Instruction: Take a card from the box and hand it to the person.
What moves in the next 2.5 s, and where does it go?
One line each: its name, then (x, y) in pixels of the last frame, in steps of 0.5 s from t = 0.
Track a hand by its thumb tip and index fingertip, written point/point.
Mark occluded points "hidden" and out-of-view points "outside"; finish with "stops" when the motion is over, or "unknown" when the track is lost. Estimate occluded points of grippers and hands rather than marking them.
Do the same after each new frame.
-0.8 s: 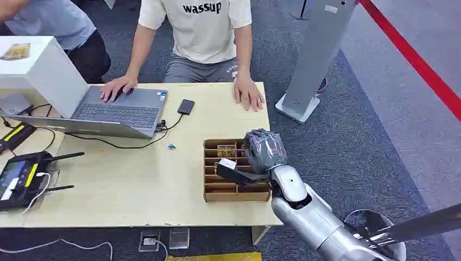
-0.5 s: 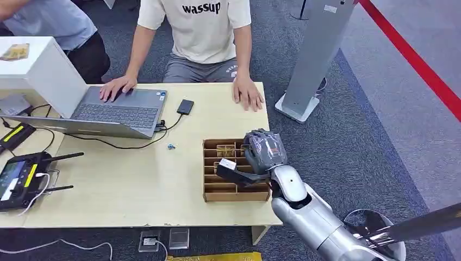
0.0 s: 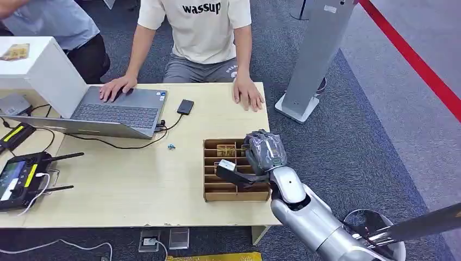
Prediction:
wooden divided box: (236, 170) (229, 159) (232, 155) (234, 151) stops
yellow card: (226, 151) (230, 136) (233, 131) (235, 128) stops
yellow card: (223, 168) (219, 149) (222, 143) (224, 139) stops
robot hand: (245, 149)/(247, 139) (250, 149)/(252, 139) (254, 132)/(255, 124) (257, 120)/(258, 108) (255, 124)/(263, 94) (253, 128)/(269, 81)
human hand on the right: (237, 102)/(246, 110) (237, 102)/(245, 110) (240, 104)/(246, 111) (227, 100)/(230, 106) (149, 75)/(150, 76) (71, 49)/(70, 46)

